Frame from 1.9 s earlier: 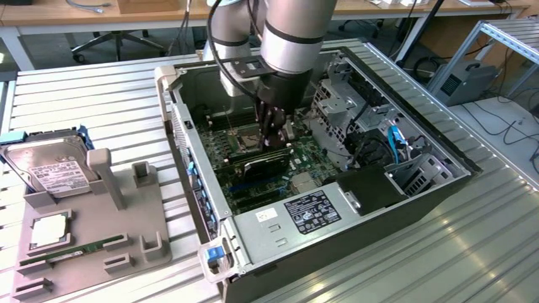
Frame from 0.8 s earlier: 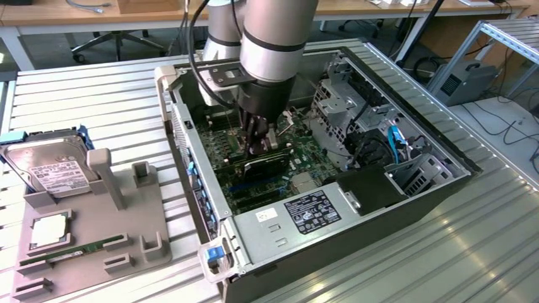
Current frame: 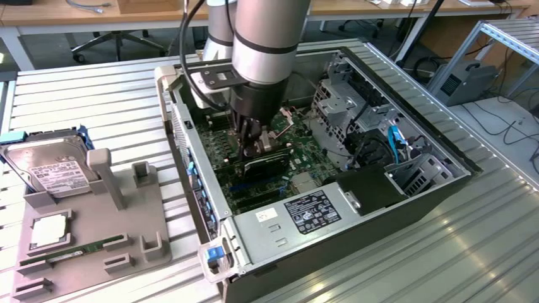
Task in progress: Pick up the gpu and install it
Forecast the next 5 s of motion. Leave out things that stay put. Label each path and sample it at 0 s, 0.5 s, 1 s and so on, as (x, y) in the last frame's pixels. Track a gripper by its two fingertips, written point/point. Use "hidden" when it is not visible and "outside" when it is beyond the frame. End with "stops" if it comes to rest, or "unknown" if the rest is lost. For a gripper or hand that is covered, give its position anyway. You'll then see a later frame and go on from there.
gripper: (245, 158)/(245, 159) (243, 160)/(243, 160) (242, 160)/(242, 160) (239, 162)/(239, 162) (238, 163)/(238, 163) (237, 163)/(237, 164) stops

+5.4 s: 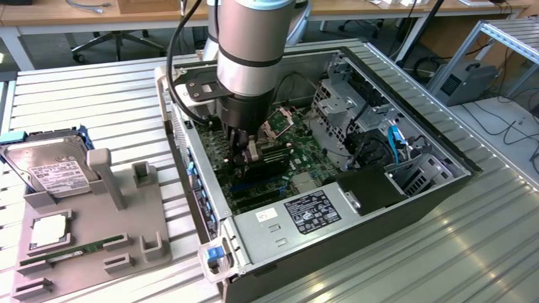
gripper: (235, 167)/(235, 167) (235, 167)/(235, 167) (235, 168)/(235, 168) (235, 168)/(235, 169) (235, 168)/(235, 169) (235, 167)/(235, 167) (237, 164)/(237, 164) (245, 162)/(246, 162) (253, 160)/(253, 160) (257, 159)/(257, 159) (260, 158)/(261, 158)

